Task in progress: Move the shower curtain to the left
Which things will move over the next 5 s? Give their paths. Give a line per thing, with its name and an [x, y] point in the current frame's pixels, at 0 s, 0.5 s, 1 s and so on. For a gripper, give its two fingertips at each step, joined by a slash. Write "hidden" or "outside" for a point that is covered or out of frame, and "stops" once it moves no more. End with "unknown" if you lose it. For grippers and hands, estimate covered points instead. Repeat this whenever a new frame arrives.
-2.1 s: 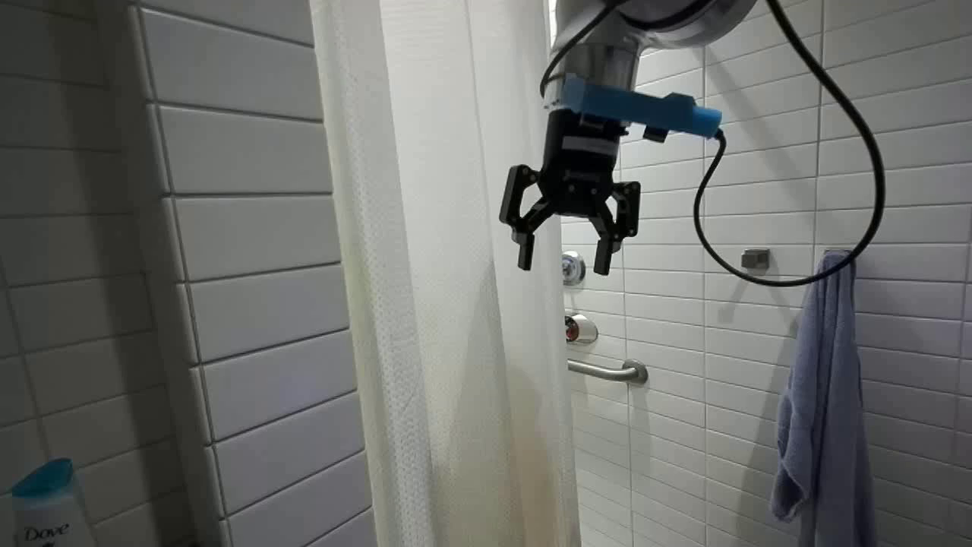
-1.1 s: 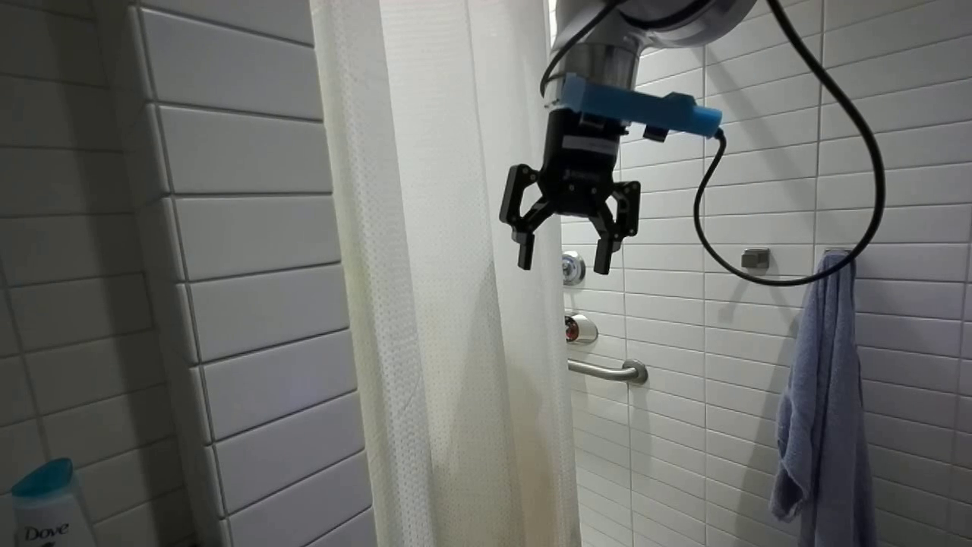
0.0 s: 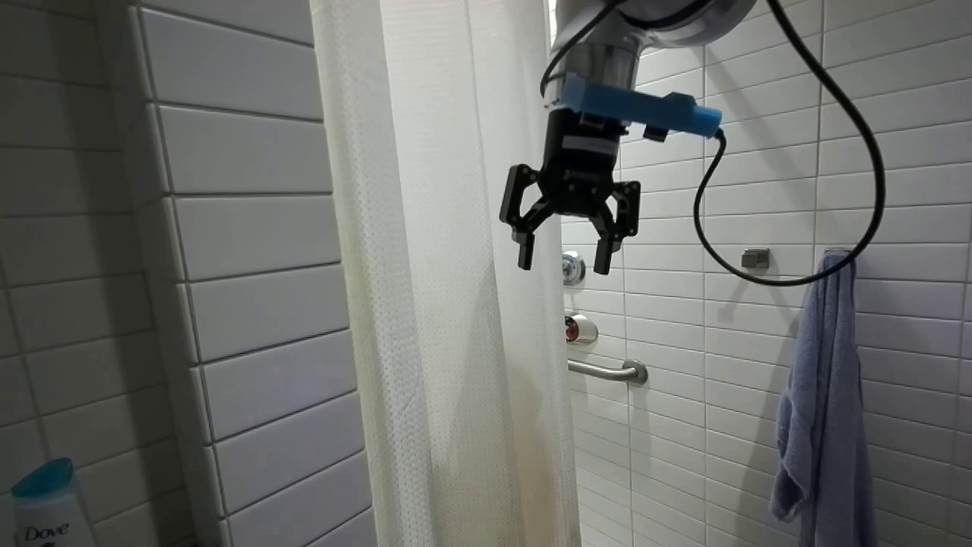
gripper: [598, 277]/[528, 272] [583, 272]/[515, 265] [565, 264]/[501, 254] [550, 254]/[489, 236] [552, 257]/[495, 232] [550, 261]/[496, 232] [551, 255]/[495, 228] [527, 231]/[473, 204] [536, 234]/[484, 208] [552, 236]/[503, 205] [550, 241]/[502, 210]

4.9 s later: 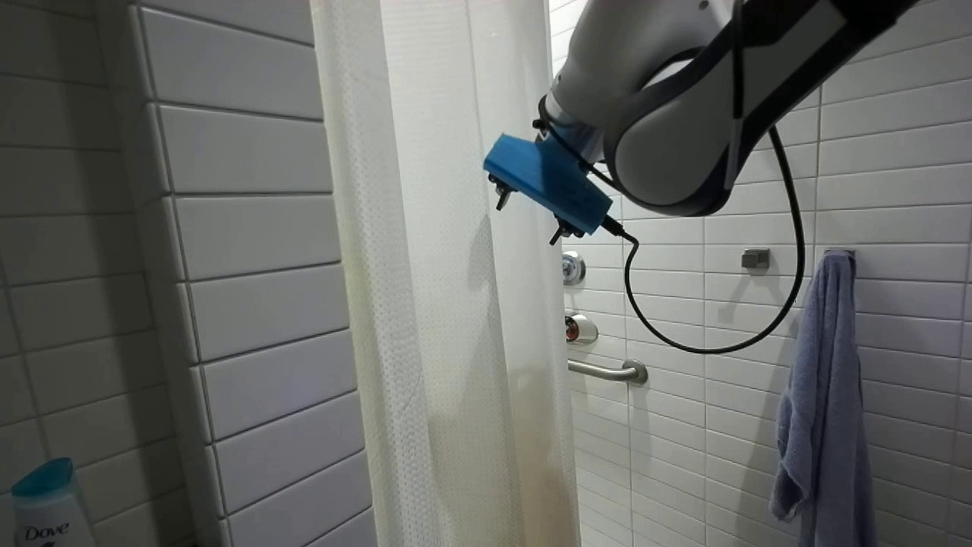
gripper: [550, 241]/[502, 210] [550, 241]/[502, 210] [550, 241]/[502, 210] [550, 241]/[502, 210] [550, 241]/[502, 210] [587, 230]/[544, 195] [638, 223]/[601, 186] [634, 236]/[595, 201] [614, 250]/[571, 221] [614, 249]/[568, 224] [617, 221]/[567, 208]

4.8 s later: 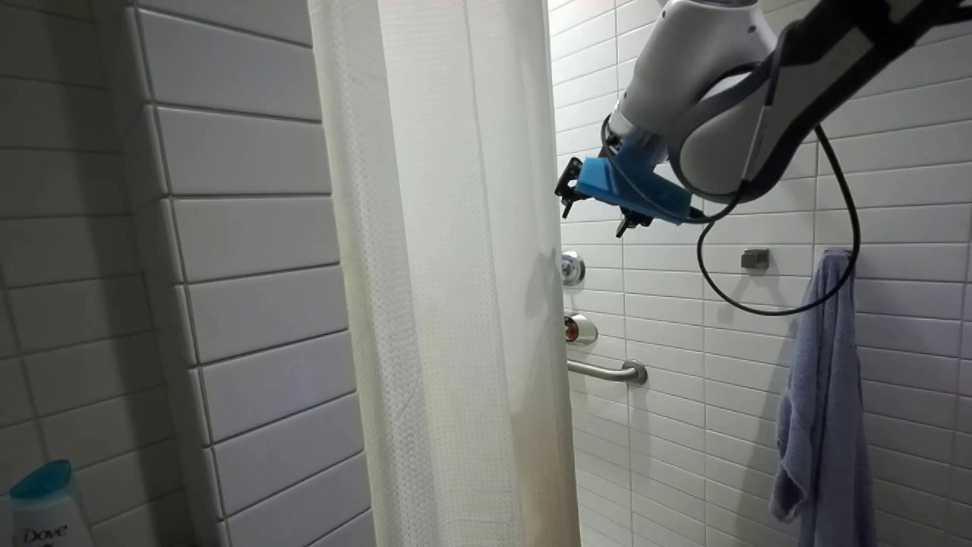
gripper: [615, 234]/[566, 216] [617, 218]/[567, 205] [613, 222]/[562, 208] [618, 183]/[568, 185] [619, 180]/[569, 184] [628, 176]/[579, 177] [648, 180]/[603, 180] [654, 193]/[612, 192] [654, 190]/[612, 189] [647, 193]/[605, 193] [618, 204]/[578, 205]

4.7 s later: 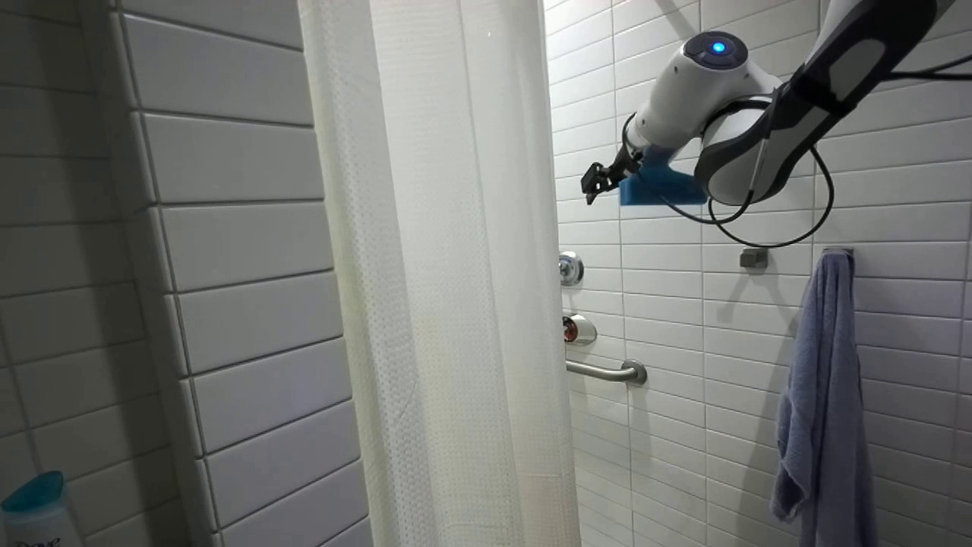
white shower curtain: [447, 267] [447, 267] [447, 267] [447, 267] [447, 267] [447, 267] [447, 267] [447, 267] [443, 268] [433, 270] [412, 270]
gripper: [630, 200]/[590, 200] [618, 204]/[578, 205] [618, 204]/[578, 205] [618, 204]/[578, 205] [614, 208]/[574, 209] [587, 214]/[547, 215] [588, 213]/[549, 216] [583, 217]/[545, 219] [555, 222]/[538, 223] [501, 228]/[501, 228] [440, 232]/[440, 232]

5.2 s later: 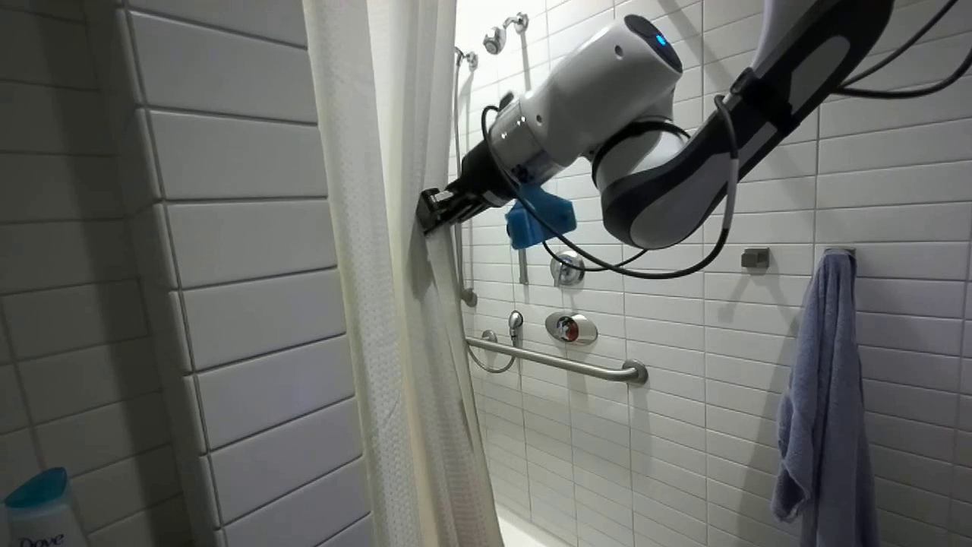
white shower curtain: [401, 270] [421, 270] [430, 272] [429, 272] [428, 270] [430, 270] [428, 273] [422, 273] [413, 273] [406, 273] [398, 273]
gripper: [422, 231]/[415, 232] [475, 179]/[443, 179] [507, 171]/[461, 168] [511, 187]/[464, 187] [537, 194]/[488, 195] [535, 189]/[487, 190] [516, 192]/[469, 194] [479, 202]/[457, 204] [457, 211]/[456, 211] [425, 215]/[424, 215] [410, 220]/[410, 220]

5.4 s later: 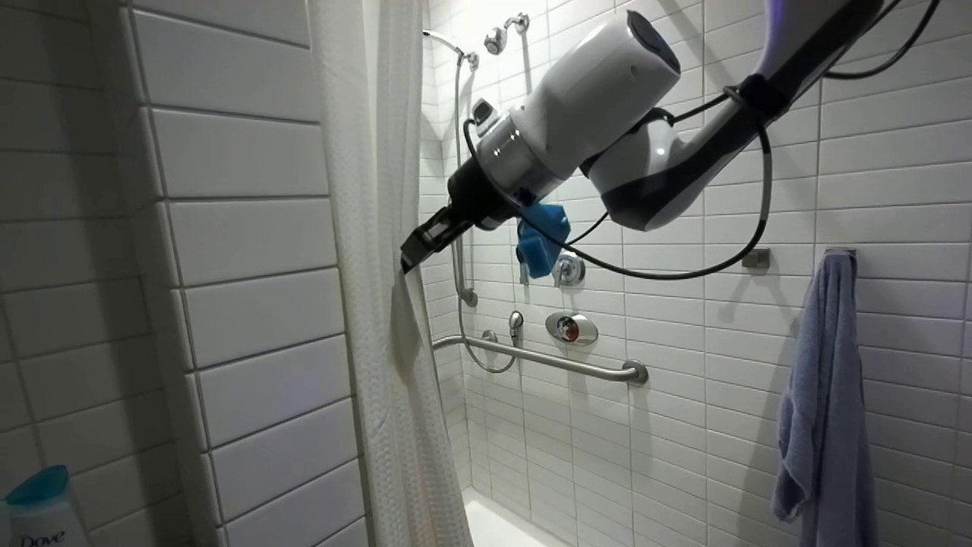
gripper: [405, 260]/[396, 266] [408, 263]/[397, 271] [408, 263]/[397, 271] [408, 263]/[397, 271] [405, 270]/[398, 275] [381, 289]/[375, 293] [387, 288]/[376, 296] [387, 288]/[376, 297] [383, 297]/[380, 299] [377, 305]/[376, 306] [383, 309]/[373, 319]

